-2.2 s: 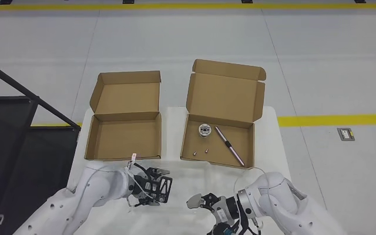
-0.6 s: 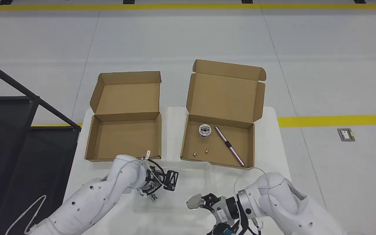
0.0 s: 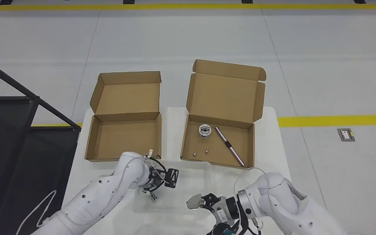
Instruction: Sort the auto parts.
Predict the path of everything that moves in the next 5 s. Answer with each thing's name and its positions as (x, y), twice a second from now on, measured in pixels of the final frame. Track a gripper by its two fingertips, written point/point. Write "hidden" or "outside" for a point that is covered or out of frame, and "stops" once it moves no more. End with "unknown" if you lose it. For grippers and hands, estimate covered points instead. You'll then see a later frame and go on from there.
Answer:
round metal flange: (155, 178) (155, 178) (155, 174) (142, 159) (110, 141) (107, 136) (112, 137) (114, 139) (115, 141) stops
robot's left gripper: (157, 174)/(153, 188) (157, 178)/(155, 186) (164, 175)/(163, 180) (138, 152)/(139, 158) (110, 139)/(112, 144) (106, 134)/(109, 138) (111, 133)/(113, 136) (114, 135)/(115, 139) (113, 133)/(118, 146) (119, 123)/(123, 138) (145, 139)/(145, 158)

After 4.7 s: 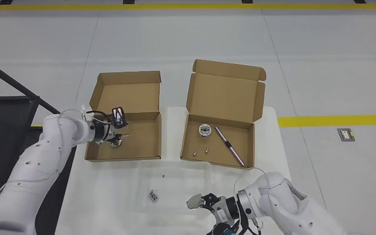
small metal bracket: (153, 196) (153, 196) (153, 196) hidden hidden hidden hidden hidden hidden hidden (122, 146)
robot's left gripper: (126, 123)/(129, 138) (152, 152)/(149, 175) (155, 172)/(140, 211) (152, 171)/(135, 210) (162, 172)/(145, 201) (166, 182)/(150, 208) (163, 184)/(149, 207) (156, 189)/(148, 203) (156, 193)/(155, 195) (137, 154)/(137, 157) (119, 146)/(119, 148)
robot's right gripper: outside/(187, 200) outside/(187, 200) outside/(187, 200) (202, 228)/(193, 183) (223, 212)/(228, 168) stops

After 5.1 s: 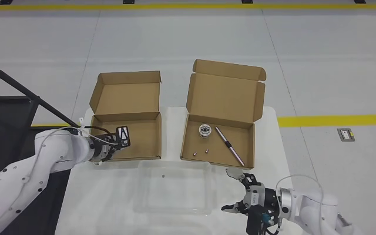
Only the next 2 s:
small metal bracket: (122, 146) (124, 140) (130, 140) stops
robot's left gripper: (119, 146)/(119, 148) (121, 139)/(121, 141) (131, 141)/(132, 142) (126, 124)/(136, 143) (122, 110)/(135, 131)

